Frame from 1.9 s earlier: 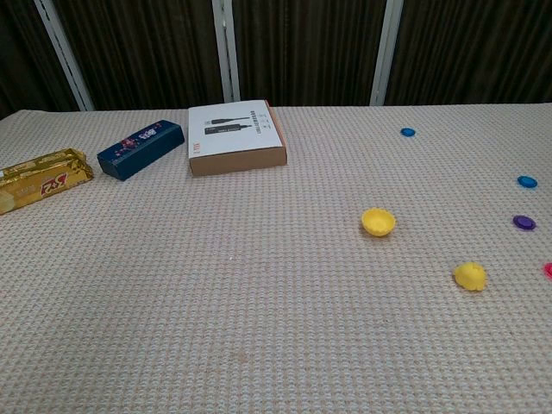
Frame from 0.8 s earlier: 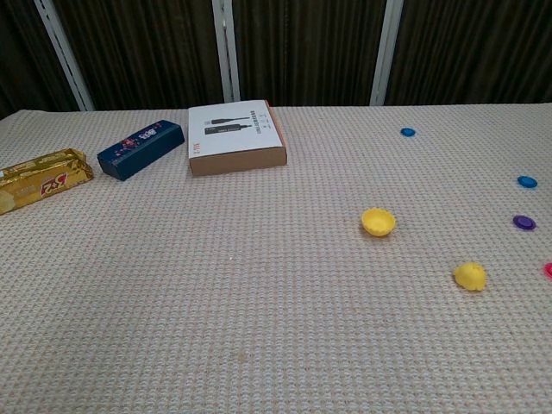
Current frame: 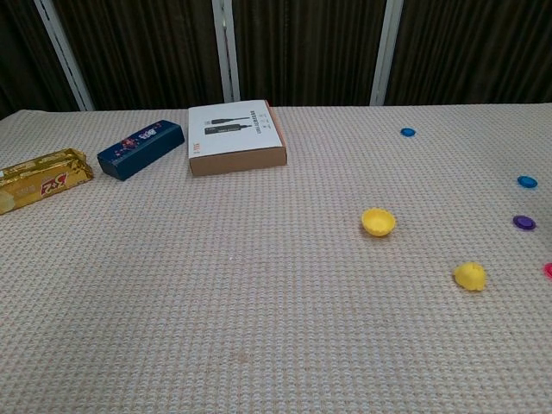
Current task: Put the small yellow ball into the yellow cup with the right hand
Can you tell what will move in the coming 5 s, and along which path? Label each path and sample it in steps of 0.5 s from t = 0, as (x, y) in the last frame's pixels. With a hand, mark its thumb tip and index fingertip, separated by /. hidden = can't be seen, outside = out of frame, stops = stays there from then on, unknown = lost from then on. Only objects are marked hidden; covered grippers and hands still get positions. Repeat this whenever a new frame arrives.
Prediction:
right hand: outside (492, 263)/(481, 162) (457, 300)/(446, 225) (437, 305)/(429, 255) (434, 298)/(425, 258) (448, 290)/(438, 259) (457, 288)/(449, 263) (461, 287)/(456, 265) (464, 286)/(457, 263) (470, 289)/(457, 256) (479, 289)/(467, 258)

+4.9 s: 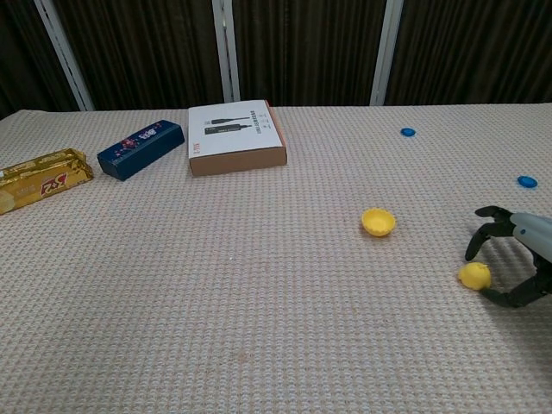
small yellow ball: (474, 276) (468, 267) (449, 235) (418, 210) (401, 206) (394, 209) (387, 212) (384, 213) (382, 215) (380, 216) (379, 218)
right hand: (480, 291)/(467, 260) (475, 281)/(467, 253) (455, 248)/(450, 223) (424, 222)/(419, 199) (406, 218)/(403, 196) (400, 220)/(397, 198) (393, 224)/(390, 201) (390, 224)/(387, 202) (388, 226)/(385, 203) (389, 234)/(383, 199) (395, 235)/(387, 181)

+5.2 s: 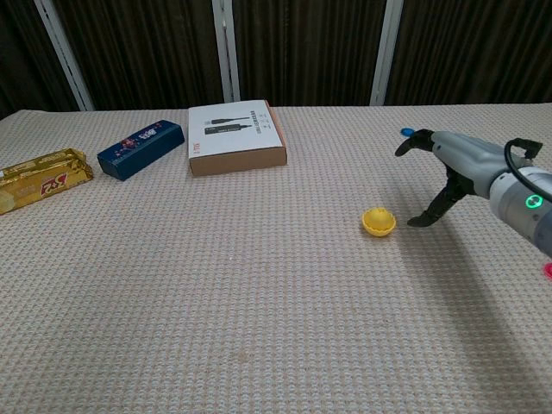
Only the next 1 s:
right hand: (408, 223)/(396, 155) (549, 191)/(519, 84) outside

